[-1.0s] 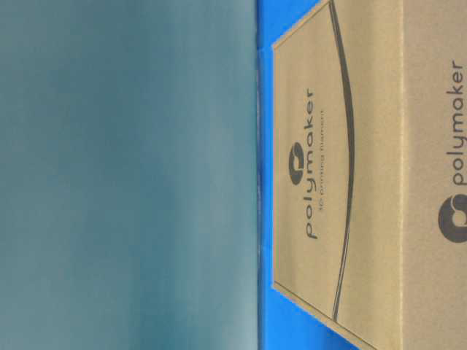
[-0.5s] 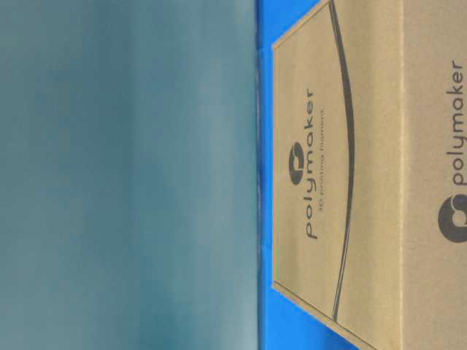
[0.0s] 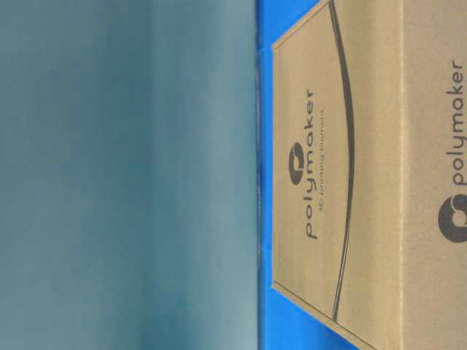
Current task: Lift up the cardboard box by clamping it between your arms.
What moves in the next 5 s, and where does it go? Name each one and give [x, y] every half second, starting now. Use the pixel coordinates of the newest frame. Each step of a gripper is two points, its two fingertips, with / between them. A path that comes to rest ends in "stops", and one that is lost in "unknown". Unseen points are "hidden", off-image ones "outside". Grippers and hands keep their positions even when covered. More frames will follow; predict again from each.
brown Polymaker cardboard box: [381, 169] [381, 169] [381, 169] [381, 169] [381, 169] [381, 175] [343, 176] [296, 176] [208, 170] [111, 163] [26, 155]
left gripper: outside outside outside [343, 349]/[376, 349] [339, 325]/[372, 339] [337, 317]/[368, 335] [295, 316]/[319, 337] [245, 316]/[258, 341] outside outside outside
right gripper: outside outside outside outside [340, 9]/[372, 0] [341, 23]/[373, 5] [298, 23]/[322, 3] [244, 18]/[259, 1] outside outside outside

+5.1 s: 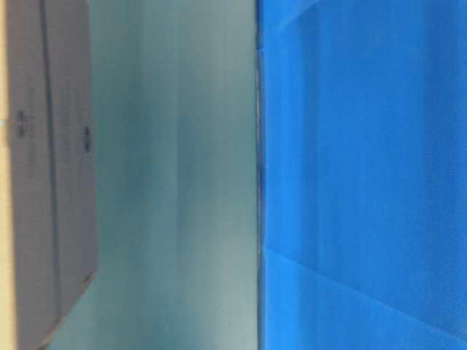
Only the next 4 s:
brown Polymaker cardboard box: [15, 153] [0, 152] [30, 153] [112, 158] [233, 162] [337, 162] [368, 162] [374, 163] [374, 163]
left gripper: outside outside outside outside [185, 292]/[192, 315] [273, 290]/[298, 308] [318, 296]/[352, 314] [327, 300]/[363, 319] outside
right gripper: outside outside outside outside [210, 8]/[218, 0] [283, 12]/[306, 0] [321, 23]/[353, 2] [329, 24]/[363, 4] outside

